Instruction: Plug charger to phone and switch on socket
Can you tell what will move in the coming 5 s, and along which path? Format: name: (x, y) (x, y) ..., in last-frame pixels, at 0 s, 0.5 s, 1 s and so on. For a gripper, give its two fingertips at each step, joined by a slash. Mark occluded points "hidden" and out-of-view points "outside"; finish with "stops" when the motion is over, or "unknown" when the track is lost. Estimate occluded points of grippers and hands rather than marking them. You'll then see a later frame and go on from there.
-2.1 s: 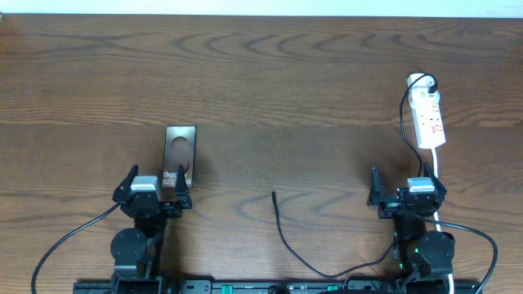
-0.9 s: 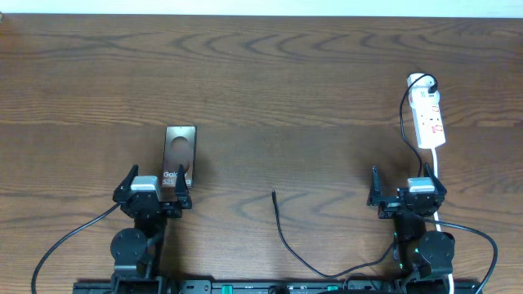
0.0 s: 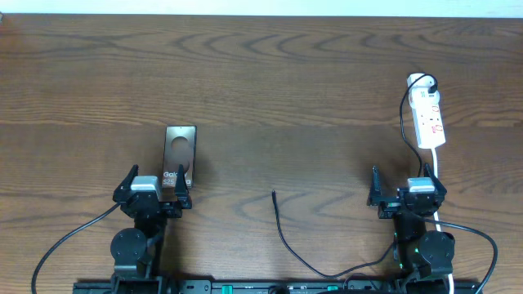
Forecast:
robot's left gripper: (139, 166)/(181, 167) (139, 166)/(181, 167) (139, 166)/(181, 167) (139, 166)/(181, 167) (134, 160)/(178, 161) (118, 139)/(168, 140) (118, 66)/(168, 68) (132, 75)/(177, 76) (137, 95)/(180, 96) (139, 102)/(181, 104) (150, 133)/(188, 134)

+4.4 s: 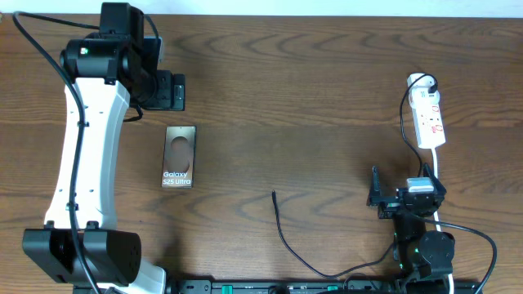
robot's left gripper: (137, 98)/(180, 99) (148, 130)/(187, 131) (155, 147)/(192, 148) (159, 158)/(194, 159) (160, 156)/(195, 157) (161, 162)/(195, 163) (159, 155)/(194, 157) (160, 160)/(194, 162) (160, 154)/(194, 156) (165, 155)/(198, 158) (165, 158)/(198, 161)

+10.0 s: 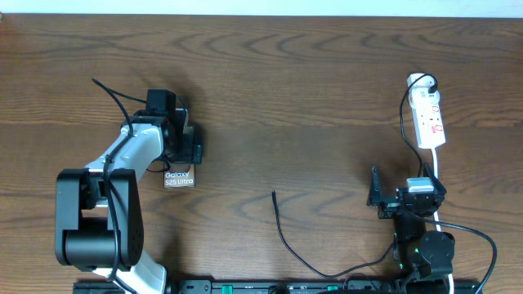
Galaxy smartphone: (180, 157) (179, 157) (179, 157) (179, 157) (179, 157) (178, 157) (178, 154) (177, 150) (177, 146) (178, 154) (178, 153)
robot's left gripper: (163, 154)/(197, 156) (164, 155)/(195, 156) (165, 155)/(194, 157) (166, 155)/(194, 156) (166, 155)/(194, 156) (166, 155)/(194, 156) (164, 153)/(192, 155) (160, 144)/(190, 146) (161, 145)/(191, 146) (165, 152)/(193, 153) (166, 150)/(194, 151)

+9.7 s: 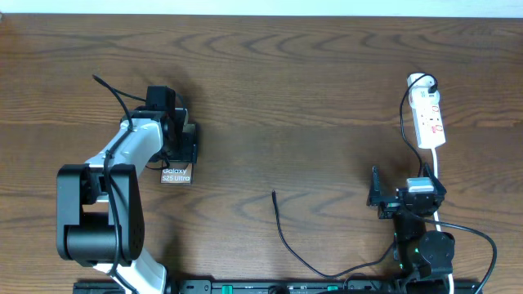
Galaxy smartphone: (178, 154) (180, 145) (181, 136) (209, 109) (236, 82) (242, 77) stops
robot's left gripper: (168, 154)/(193, 156) (169, 154)/(194, 155) (171, 136)/(197, 137) (214, 116)/(231, 104) (239, 90)/(240, 66) (243, 92)/(239, 59) stops

